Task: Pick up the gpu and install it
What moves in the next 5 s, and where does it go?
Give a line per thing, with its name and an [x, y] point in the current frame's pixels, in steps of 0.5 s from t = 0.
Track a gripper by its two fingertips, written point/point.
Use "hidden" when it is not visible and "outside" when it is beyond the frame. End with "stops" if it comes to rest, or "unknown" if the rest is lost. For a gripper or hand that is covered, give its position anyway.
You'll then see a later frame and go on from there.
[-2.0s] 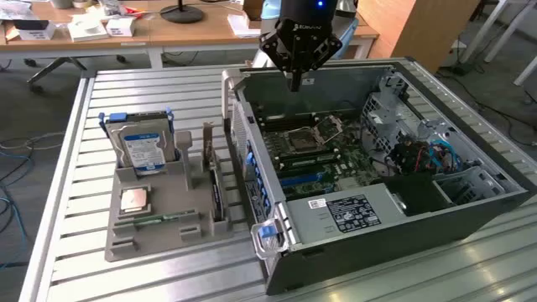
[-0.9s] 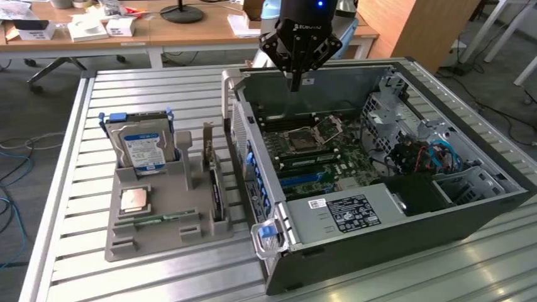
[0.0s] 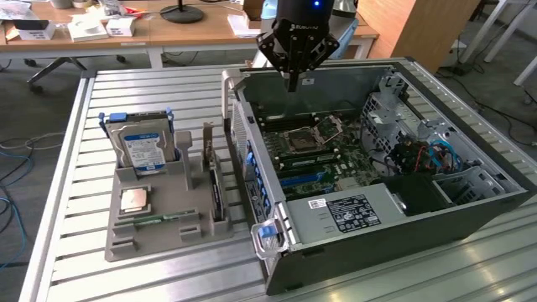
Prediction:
gripper: [289, 90]/[289, 90] [285, 90]/[284, 90] [280, 91]/[280, 91] [275, 91]/[274, 91] [269, 92]/[268, 92] [262, 92]/[262, 92] [254, 93]/[254, 93] [246, 93]/[246, 93] [238, 94]/[237, 94] [230, 95]/[229, 95] [221, 96]/[221, 96]

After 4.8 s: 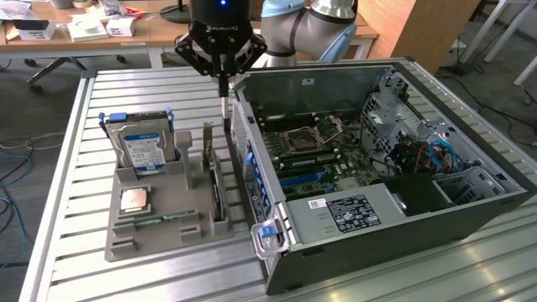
gripper: [225, 95]/[224, 95] [216, 96]/[216, 96] [208, 97]/[208, 97] [206, 98]/[206, 98] [205, 98]/[205, 98] [205, 98]/[204, 98] [205, 100]/[205, 100] [206, 103]/[205, 103] [206, 108]/[206, 108] [206, 112]/[206, 112] [206, 116]/[206, 116]

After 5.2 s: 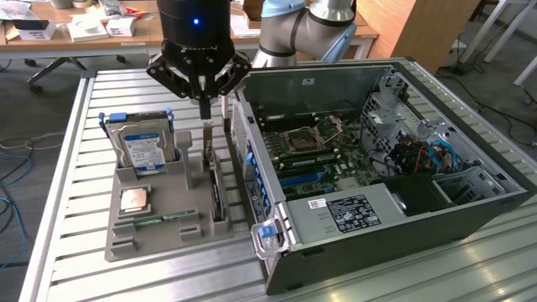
gripper: [206, 117]/[206, 117] [206, 120]/[206, 120] [207, 123]/[206, 123] [207, 124]/[206, 124] [207, 124]/[206, 124] [207, 124]/[206, 124] [211, 124]/[202, 125] [213, 124]/[199, 125] [214, 126]/[200, 128] [214, 131]/[200, 132] [214, 133]/[200, 134]

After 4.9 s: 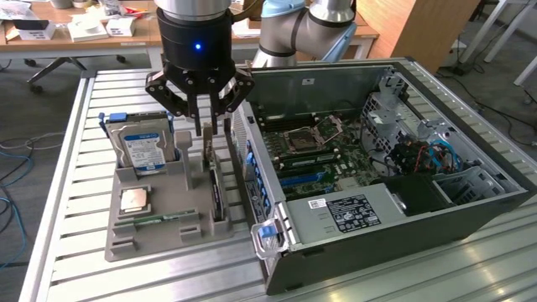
gripper: [214, 133]/[200, 134] [214, 133]/[200, 134] [216, 133]/[198, 134] [218, 133]/[196, 135] [218, 136]/[196, 138] [219, 140]/[197, 143] [219, 144]/[197, 146] [219, 148]/[198, 150] [219, 152]/[198, 154] stops

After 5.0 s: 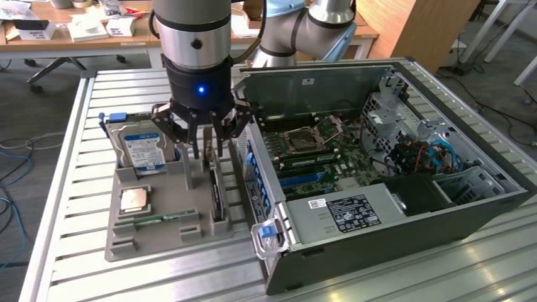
gripper: [219, 154]/[198, 156] [220, 155]/[199, 157] [220, 155]/[200, 157] [220, 158]/[200, 160] [221, 159]/[200, 162] [221, 162]/[201, 164] [221, 165]/[201, 168] [221, 168]/[201, 170] [221, 170]/[202, 172] stops

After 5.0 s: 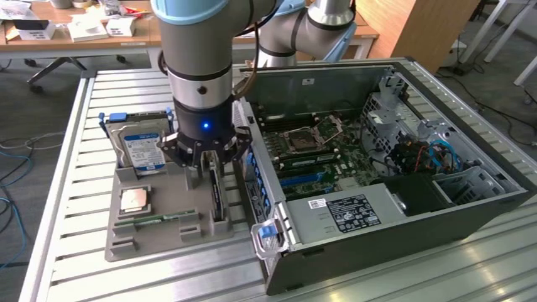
gripper: [221, 174]/[202, 176] [221, 176]/[202, 178] [221, 177]/[202, 179] [221, 178]/[203, 180] [221, 180]/[203, 182] [222, 181]/[203, 183] stops

